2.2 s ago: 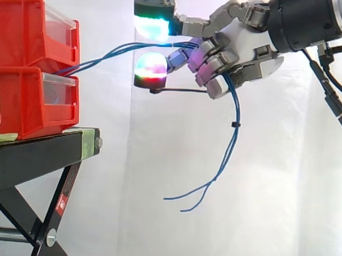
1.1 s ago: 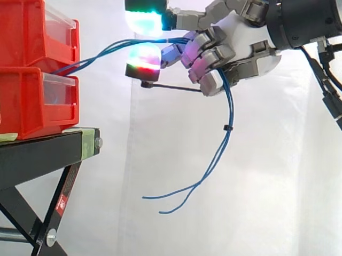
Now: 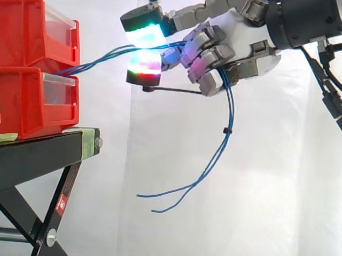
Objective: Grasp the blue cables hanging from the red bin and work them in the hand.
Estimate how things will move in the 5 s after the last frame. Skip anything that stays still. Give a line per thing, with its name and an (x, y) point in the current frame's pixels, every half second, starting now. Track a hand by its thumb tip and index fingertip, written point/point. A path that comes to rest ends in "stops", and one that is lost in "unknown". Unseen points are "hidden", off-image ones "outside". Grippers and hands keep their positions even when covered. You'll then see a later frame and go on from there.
blue cable bundle: (165, 101) (158, 93) (157, 88) (161, 87) (159, 85) (159, 81) (157, 79) (156, 77) (153, 68) (154, 68) (160, 79)
robot hand with glowing fingertips: (146, 39)/(145, 58) (137, 31)/(135, 49) (131, 28)/(121, 47) (129, 30)/(109, 50) (126, 29)/(107, 49) (119, 12)/(110, 39) (118, 9)/(113, 35) (117, 9)/(111, 34) (116, 5)/(102, 26) (120, 11)/(103, 31) (126, 27)/(110, 49)

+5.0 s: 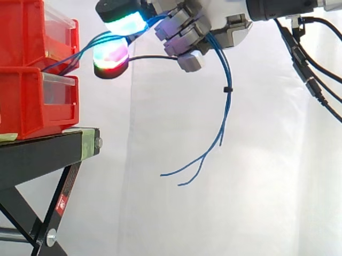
blue cable bundle: (160, 79) (162, 75) (164, 75) (166, 75) (167, 71) (168, 72) (168, 72) (169, 72) (169, 72) (169, 67) (168, 65)
robot hand with glowing fingertips: (126, 27)/(110, 49) (136, 23)/(118, 45) (145, 28)/(122, 49) (150, 32)/(125, 50) (152, 27)/(125, 42) (153, 28)/(125, 43) (158, 34)/(122, 38) (161, 35)/(120, 32) (159, 30)/(119, 26) (150, 13)/(119, 21) (149, 4)/(122, 19)

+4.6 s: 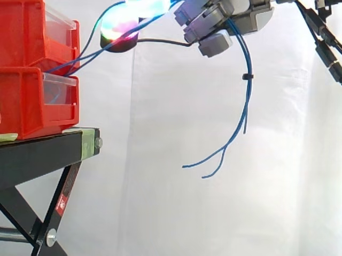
blue cable bundle: (168, 66) (168, 65) (167, 61) (167, 58) (166, 56) (164, 52) (162, 48) (159, 43) (158, 40) (157, 38) (157, 37)
robot hand with glowing fingertips: (148, 9)/(119, 20) (149, 2)/(123, 19) (149, 0)/(126, 13) (149, 0)/(130, 8) (150, 0)/(137, 6) (149, 0)/(138, 3) (146, 0)/(136, 1) (142, 0)/(133, 0) (140, 0)/(132, 0) stops

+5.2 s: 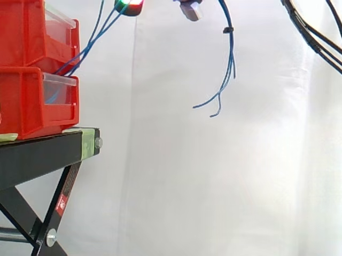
blue cable bundle: (157, 37) (161, 45) (161, 47) (160, 47) (165, 53) (148, 49) (142, 45) (110, 43) (96, 43) (81, 55) (83, 59)
clear plastic bin flap: (59, 89) (59, 89) (59, 89) (59, 89) (59, 89) (58, 89) (59, 89) (58, 88) (57, 86) (62, 111) (61, 119)
robot hand with glowing fingertips: (138, 0)/(129, 0) (144, 0)/(139, 6) (143, 0)/(138, 6) (142, 0)/(137, 5) (149, 0)/(144, 10) outside outside outside outside outside outside

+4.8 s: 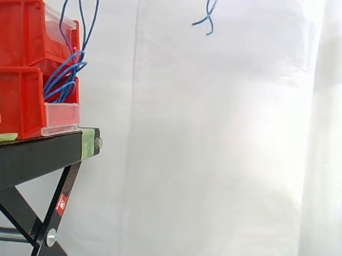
blue cable bundle: (77, 59) (91, 59) (104, 59) (104, 57) (117, 86) (125, 108) (123, 114) (124, 122) (126, 131) (115, 129) (105, 128)

